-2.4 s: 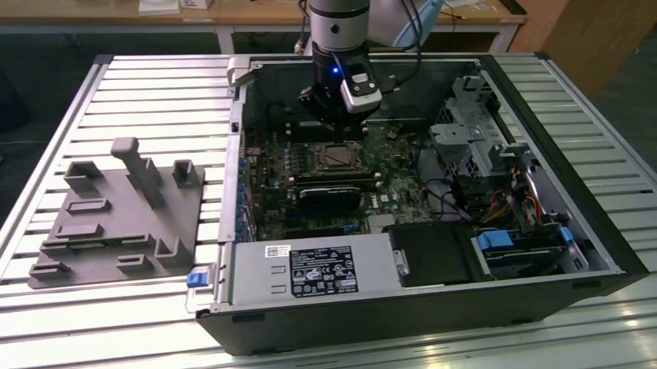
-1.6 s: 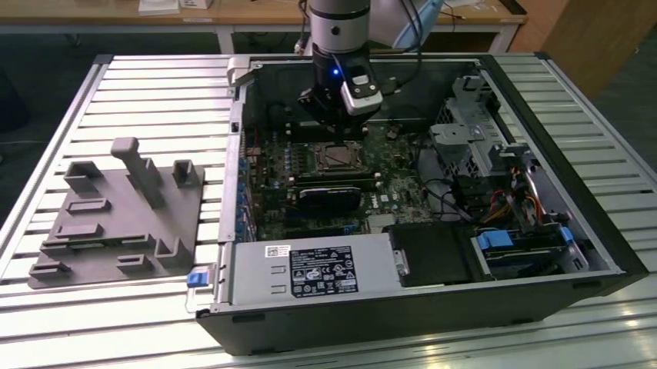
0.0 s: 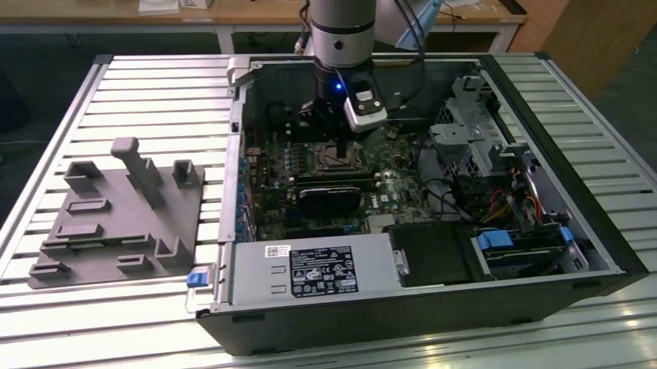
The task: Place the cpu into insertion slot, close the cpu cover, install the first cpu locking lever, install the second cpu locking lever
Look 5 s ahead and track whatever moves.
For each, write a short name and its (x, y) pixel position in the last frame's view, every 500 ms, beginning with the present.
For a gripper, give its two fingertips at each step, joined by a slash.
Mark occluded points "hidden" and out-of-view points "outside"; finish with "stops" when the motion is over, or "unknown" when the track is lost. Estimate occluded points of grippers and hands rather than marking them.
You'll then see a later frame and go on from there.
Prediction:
gripper: (342, 159)/(342, 159) (342, 162)/(342, 162) (342, 164)/(342, 164) (341, 165)/(341, 165) (339, 166)/(339, 166) (337, 167)/(337, 167) (336, 169)/(336, 169) stops

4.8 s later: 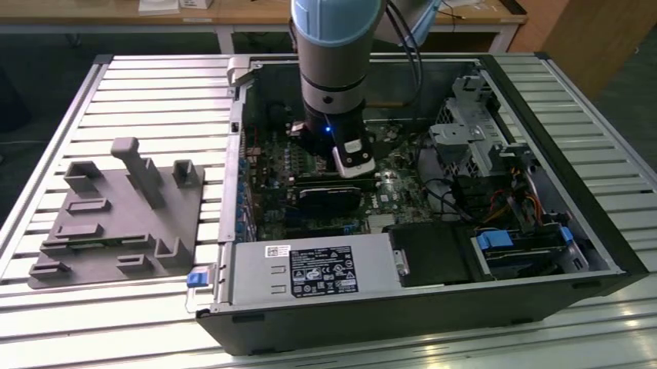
gripper: (333, 170)/(332, 170) (331, 172)/(330, 172) (328, 172)/(327, 172) (327, 172)/(327, 172) (328, 173)/(327, 173) (327, 174)/(327, 174) (327, 175)/(326, 175) (324, 176)/(324, 176) stops

